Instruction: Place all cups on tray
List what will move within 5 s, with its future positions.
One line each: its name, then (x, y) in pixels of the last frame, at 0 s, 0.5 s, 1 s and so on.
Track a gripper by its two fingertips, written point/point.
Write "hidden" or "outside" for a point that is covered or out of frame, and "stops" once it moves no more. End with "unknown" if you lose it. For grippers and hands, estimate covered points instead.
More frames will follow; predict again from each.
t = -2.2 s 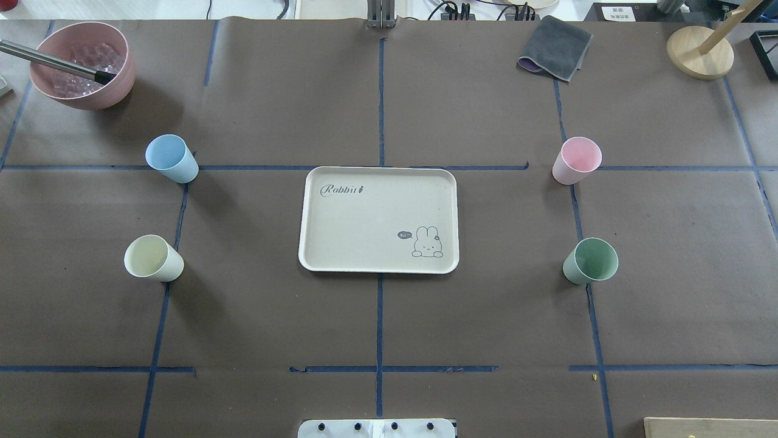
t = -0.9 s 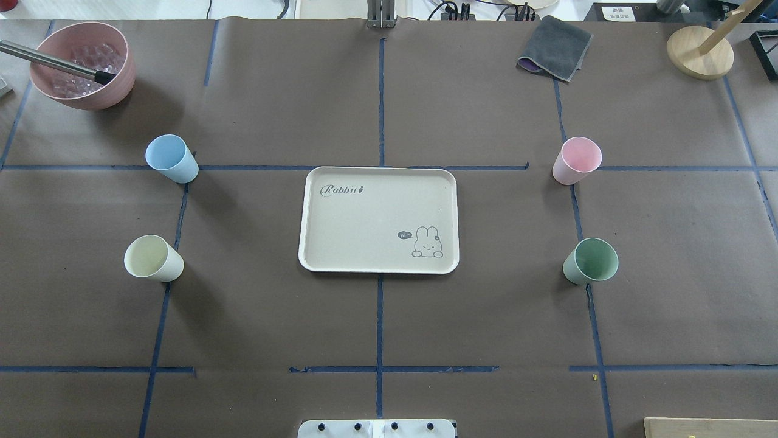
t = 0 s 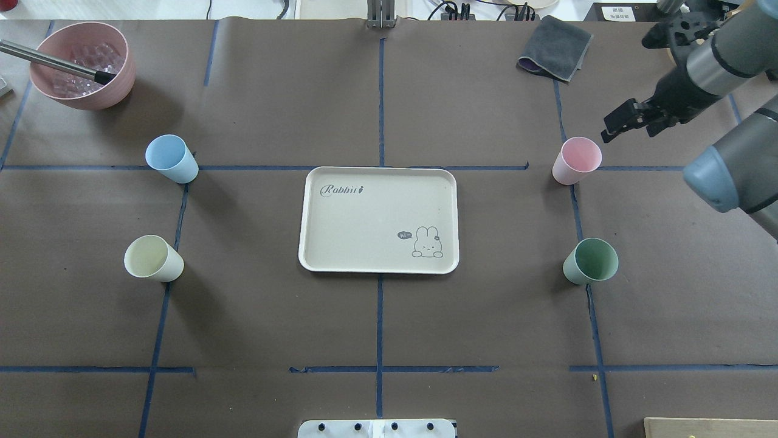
pink cup: (576, 161) (576, 161) (576, 161) (574, 161) (568, 158) (522, 155) (467, 165) (443, 178) stops
robot's right gripper: (606, 139)/(648, 134) (575, 137)/(617, 131) (583, 147)/(624, 140) (580, 160)/(610, 154) (585, 155)/(591, 154) (543, 149)/(544, 149) (464, 172)/(465, 173) (456, 183)/(458, 183) (455, 184)/(462, 185) (461, 157)/(499, 165) (550, 133)/(593, 134)

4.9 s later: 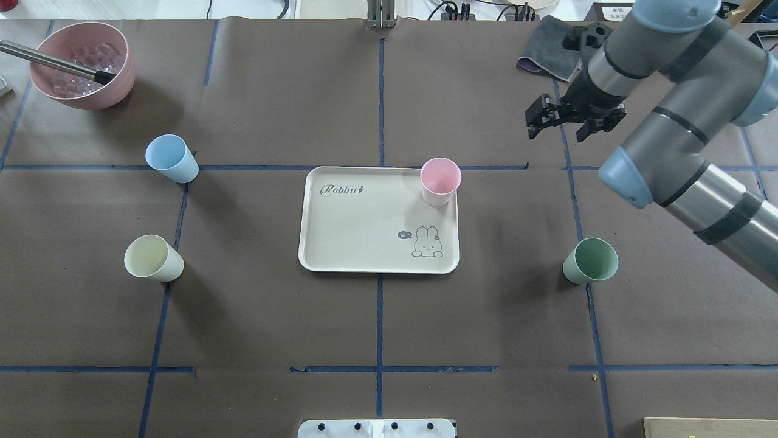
pale yellow cup: (153, 258) (153, 258) (153, 258) (153, 258) (153, 258) (154, 258) (194, 249) (244, 237) (290, 237) (312, 242) (317, 243)
robot's left gripper: outside outside/(17, 162) (55, 219)/(106, 214) (97, 249)/(146, 239) (104, 260)/(153, 251) (124, 265)/(150, 259) (146, 263)/(147, 263) (216, 244)/(218, 244) (289, 243)/(290, 242) (302, 248)/(304, 247) (282, 254)/(319, 235)
robot's right gripper: (531, 136)/(574, 139) (634, 131)/(675, 124) (671, 137)/(711, 127) stops

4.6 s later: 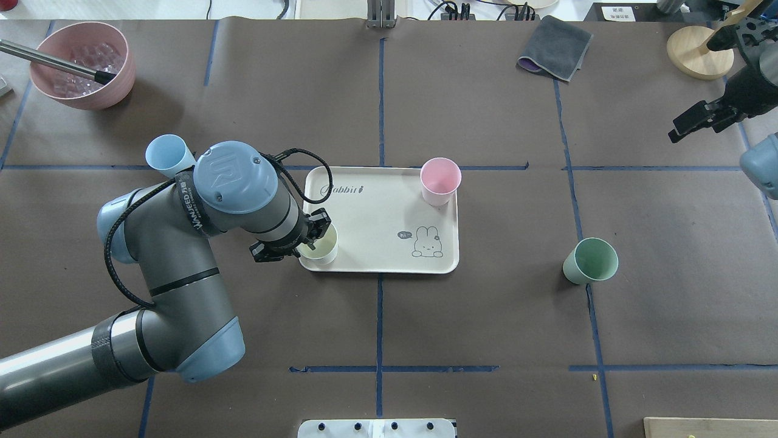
green cup: (591, 260) (591, 260) (591, 260) (591, 260) (591, 260) (590, 260) (584, 260) (560, 254) (500, 238) (437, 225) (434, 226)
robot's left gripper: (300, 250)/(307, 247) (274, 254)/(316, 234) (223, 246)/(274, 230) (212, 243)/(264, 229) stops
robot's right gripper: (674, 138)/(714, 129) (676, 141)/(716, 132) (659, 168)/(703, 166) (625, 219)/(674, 221) (601, 244)/(647, 247) (597, 261)/(640, 262) (605, 266)/(613, 267) (583, 256)/(584, 256) (514, 242)/(516, 242) (457, 230)/(459, 231) (447, 228)/(451, 230)

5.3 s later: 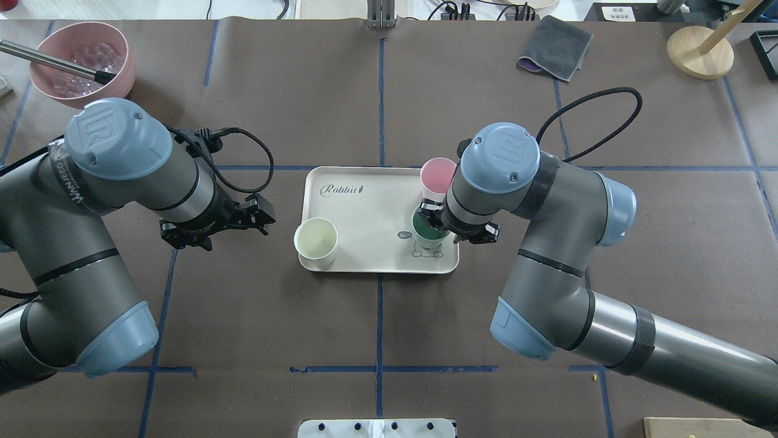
blue cup: hidden hidden (171, 158) (171, 158) (171, 158) (171, 158) (173, 158) (197, 155) (255, 150) (312, 166) (330, 177)
robot's left gripper: (212, 244)/(263, 230) (209, 241)/(261, 227) (162, 199)/(214, 191) (123, 160)/(173, 155) (122, 156)/(168, 151) (124, 158)/(166, 152) (144, 159)/(160, 156) (170, 156)/(171, 156) (238, 154)/(239, 153) (296, 171)/(297, 170) (311, 183)/(312, 182)
robot's right gripper: (444, 232)/(457, 237) (457, 200)/(502, 213) (557, 175)/(606, 180) (634, 177)/(682, 173) stops

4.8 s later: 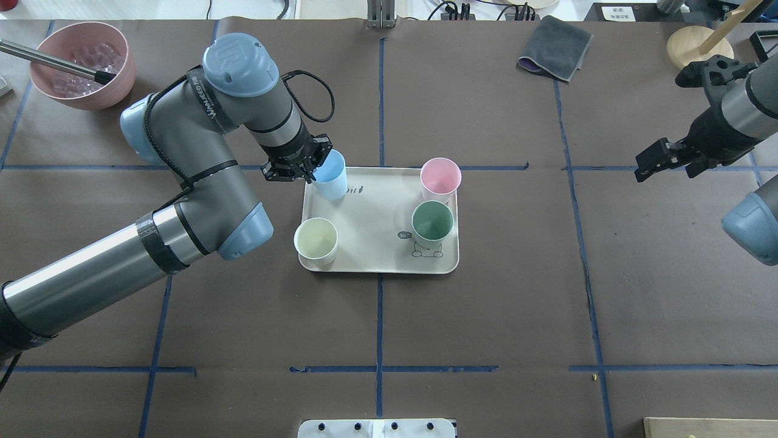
robot's left gripper: (309, 179)/(310, 179) (300, 189)/(316, 181) (222, 177)/(268, 163) (82, 157)/(133, 158) outside outside outside stops
robot's right gripper: (639, 177)/(686, 173) (639, 177)/(687, 173) (646, 174)/(694, 170) (711, 175)/(758, 166) outside outside outside stops

